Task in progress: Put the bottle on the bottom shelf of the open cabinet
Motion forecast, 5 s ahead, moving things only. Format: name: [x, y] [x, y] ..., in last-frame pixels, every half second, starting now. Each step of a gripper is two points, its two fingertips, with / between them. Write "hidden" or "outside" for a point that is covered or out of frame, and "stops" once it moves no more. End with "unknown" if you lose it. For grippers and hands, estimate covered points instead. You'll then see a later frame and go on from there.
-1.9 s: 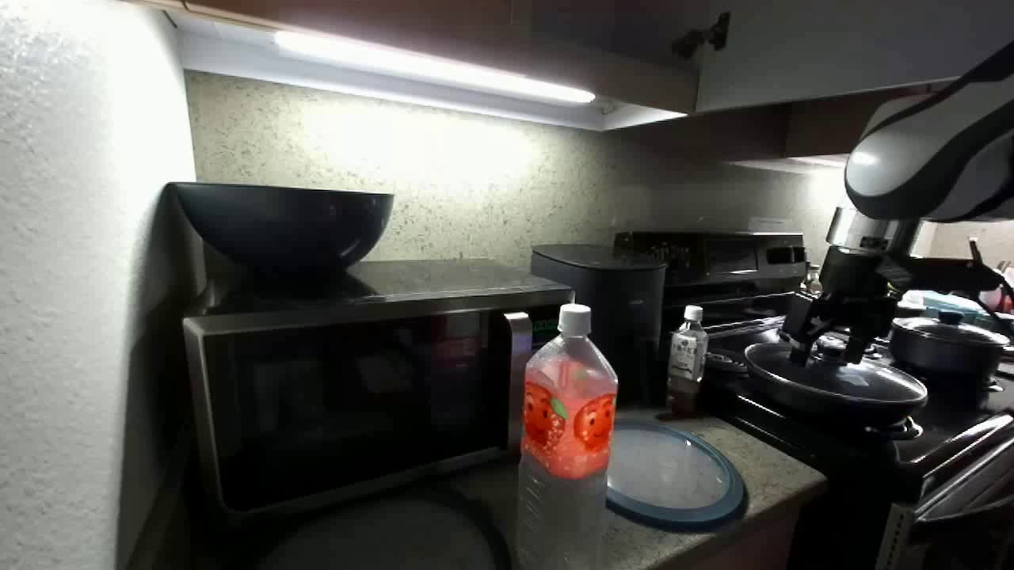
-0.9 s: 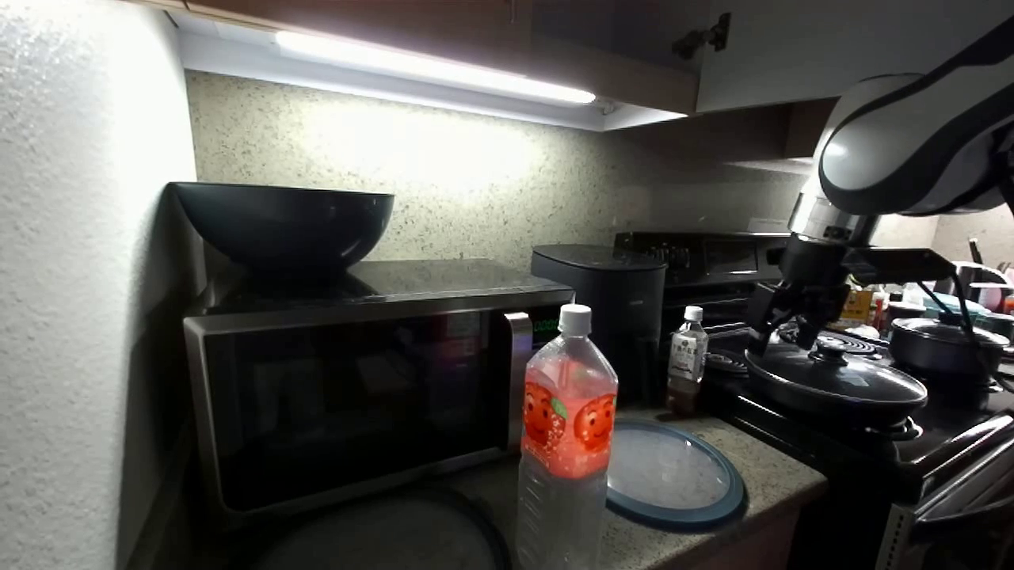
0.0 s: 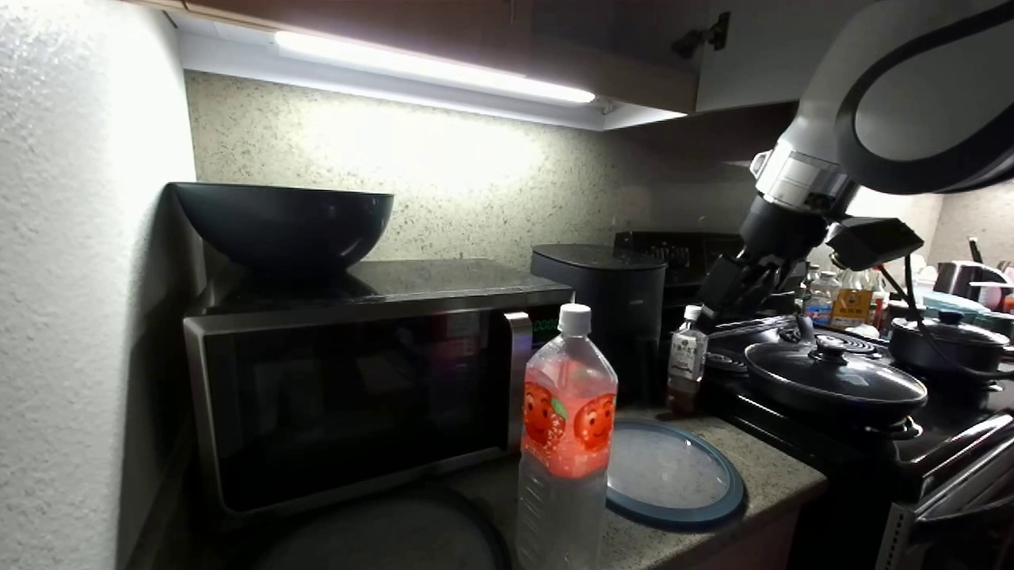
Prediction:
large clear bottle with red label: [566, 451] [566, 451] [566, 451] [566, 451] [566, 451] [566, 451] [566, 451] [566, 451] [577, 449] [582, 447] [587, 433]
gripper: [742, 317]/[704, 330] [731, 315]/[694, 329] [688, 287]/[655, 307] [669, 280]/[639, 305] [651, 279]/[621, 308] [609, 301]/[576, 341] [588, 312]/[553, 349] [580, 314]/[542, 347] [617, 310]/[573, 345] [621, 319]/[583, 348] [601, 319]/[582, 334]

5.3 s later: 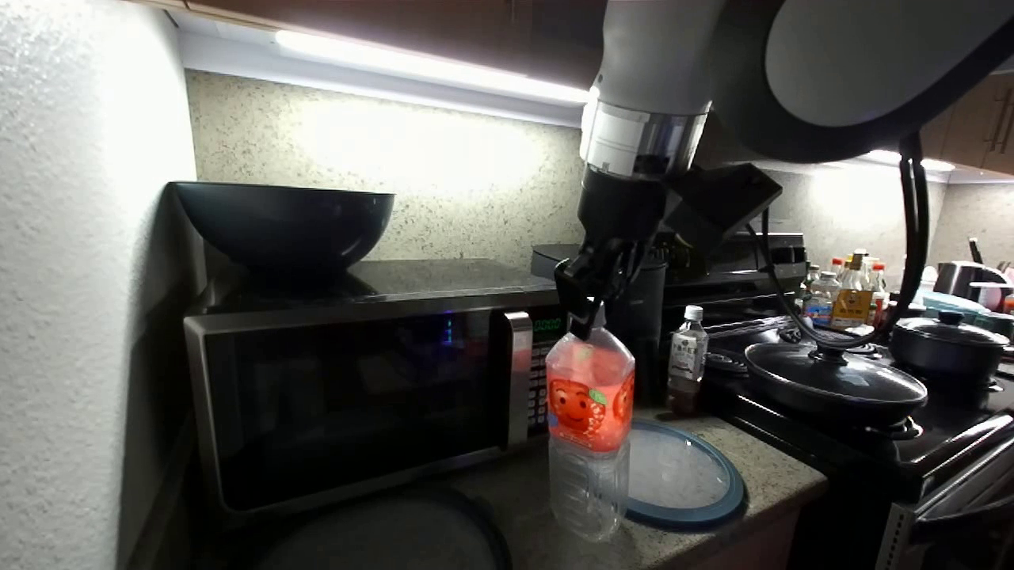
large clear bottle with red label: [589, 426] [595, 411] [629, 334] [651, 282] [647, 250] [657, 210] [664, 169] [691, 111] [738, 36] [727, 37] [676, 0]
gripper: [600, 320]/[582, 333] [606, 308]/[588, 321] [675, 225]/[653, 230] [706, 197]/[683, 199] [706, 164]/[680, 160] [737, 119]/[710, 109] [741, 97]/[715, 84] [783, 38]/[758, 20] outside outside outside

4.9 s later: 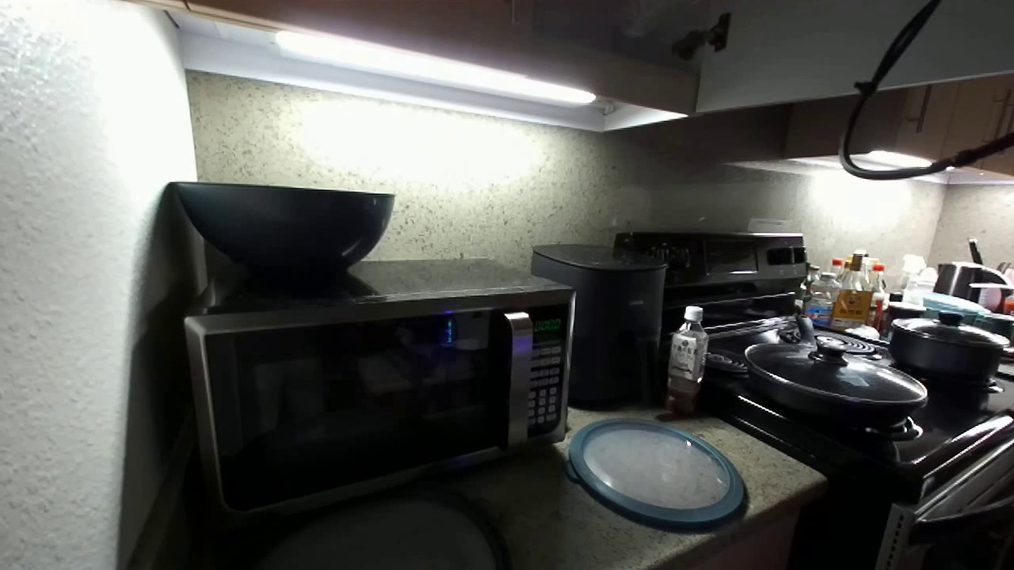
large clear bottle with red label: [681, 0] [644, 0] [635, 1] [661, 11] [660, 11] [655, 13] [642, 14] [629, 15] stops

